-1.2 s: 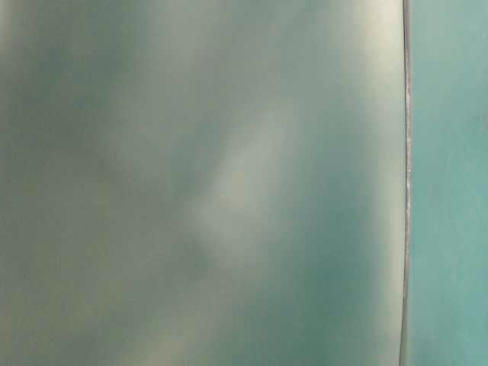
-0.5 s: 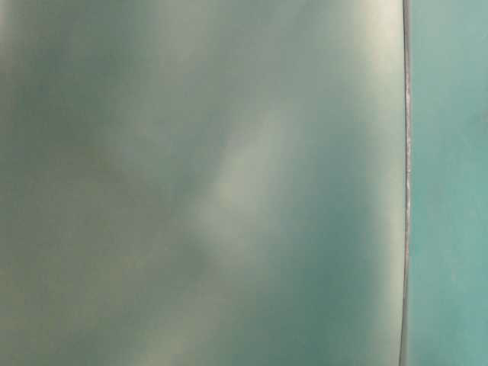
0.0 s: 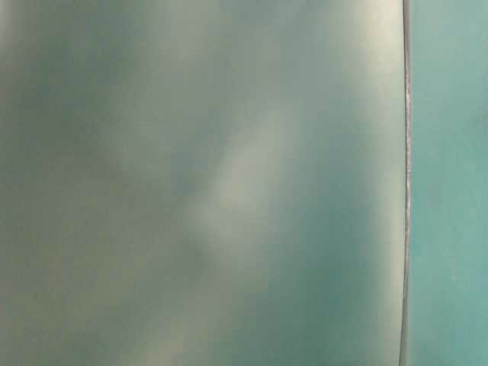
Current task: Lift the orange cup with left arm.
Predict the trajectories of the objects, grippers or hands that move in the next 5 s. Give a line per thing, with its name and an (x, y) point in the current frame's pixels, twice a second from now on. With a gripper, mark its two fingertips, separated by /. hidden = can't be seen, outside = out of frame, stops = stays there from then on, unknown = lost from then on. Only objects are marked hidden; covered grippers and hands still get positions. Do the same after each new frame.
black robot gripper: outside (264, 309)/(271, 354) (298, 242)/(316, 281) (334, 152)/(359, 174) (358, 73)/(382, 74) (381, 44)/(423, 34) outside outside outside outside outside

